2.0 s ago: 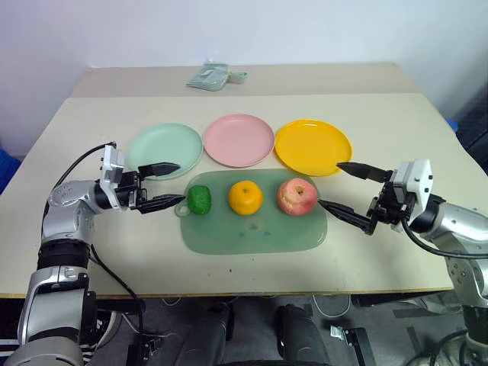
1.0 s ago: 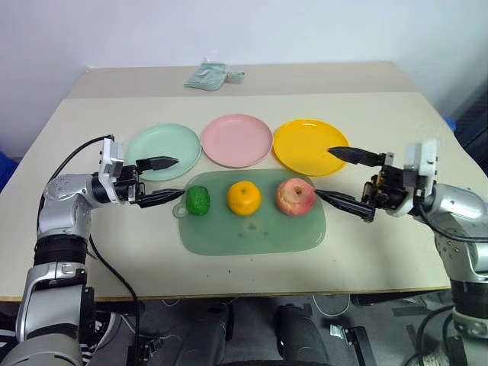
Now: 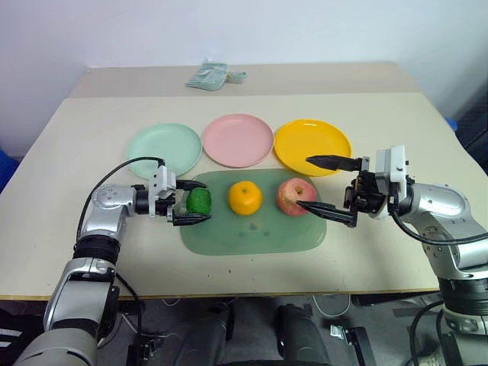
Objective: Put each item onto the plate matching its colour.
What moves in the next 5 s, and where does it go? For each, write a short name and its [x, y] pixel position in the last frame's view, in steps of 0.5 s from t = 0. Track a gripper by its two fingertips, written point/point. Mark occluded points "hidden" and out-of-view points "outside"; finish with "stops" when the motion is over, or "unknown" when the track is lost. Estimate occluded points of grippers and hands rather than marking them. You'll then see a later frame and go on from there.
green lime: [198, 200] [183, 179] [163, 152] [156, 139] hidden [134, 162] [135, 161] [136, 161] [136, 161] [139, 160] [141, 160]
left gripper: [207, 186]/[211, 217] [190, 167]/[199, 189] [165, 141]/[181, 155] [165, 130]/[183, 143] [190, 132]/[205, 153] [213, 136]/[223, 165] [213, 143]/[221, 172] [213, 146]/[220, 175] [211, 148]/[217, 178] [220, 167]/[224, 198] [205, 165]/[209, 197]
right gripper: [305, 159]/[295, 201] [304, 147]/[290, 187] [302, 132]/[283, 168] [303, 128]/[282, 162] [307, 129]/[286, 164] [309, 133]/[289, 168] [303, 137]/[285, 172] [300, 141]/[283, 175] [297, 145]/[281, 179] [296, 150]/[281, 185] [250, 148]/[234, 185]

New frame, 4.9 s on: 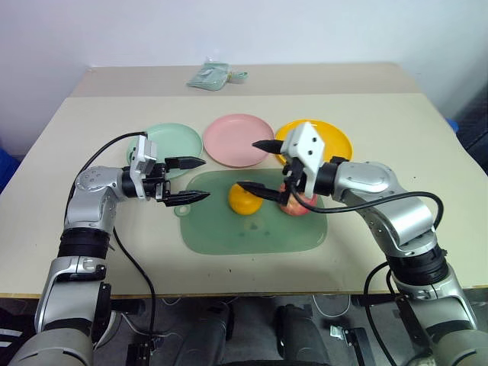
green lime: [141, 160] [139, 160] [137, 161] [139, 161] [141, 161] [133, 163] [130, 164] [131, 164] stops
orange: [246, 197] [244, 197] [242, 197] [249, 176] [256, 154] [313, 138] [313, 145] stops
red apple: [297, 197] [295, 196] [294, 196] [295, 196] [296, 196] [289, 194] [287, 194] [288, 194] [290, 195] [291, 195] [264, 164]
left gripper: [206, 162]/[210, 194] [201, 176]/[204, 208] [199, 175]/[204, 207] [199, 172]/[204, 204] [198, 169]/[204, 201] [209, 156]/[220, 185] [211, 155]/[223, 185] [207, 163]/[213, 195] [210, 171]/[212, 205] [209, 170]/[212, 203] [199, 157]/[209, 186]
right gripper: [252, 144]/[236, 182] [242, 165]/[226, 196] [242, 175]/[227, 202] [253, 156]/[235, 179] [264, 136]/[243, 156] [316, 125]/[298, 136] [319, 126]/[299, 139] [310, 130]/[290, 153] [291, 169]/[277, 197] [291, 175]/[279, 198] [265, 145]/[251, 166]

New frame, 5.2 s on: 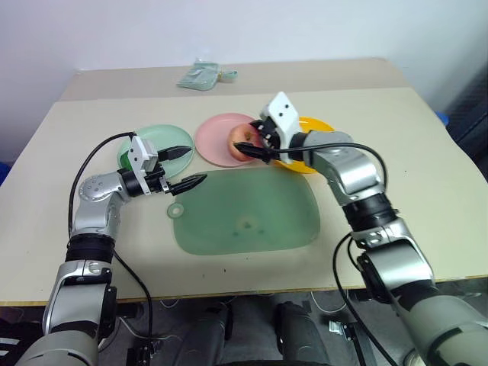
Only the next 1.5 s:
green lime: [133, 162] [124, 164] [122, 165] [128, 164]
orange: [313, 146] [306, 145] stops
red apple: [246, 143] [236, 146] stops
left gripper: [192, 149]/[207, 175] [192, 149]/[209, 177] [195, 148]/[210, 176] [189, 158]/[197, 190]
right gripper: [249, 124]/[233, 144] [234, 134]/[222, 153] [256, 78]/[232, 102] [298, 152]/[282, 188]

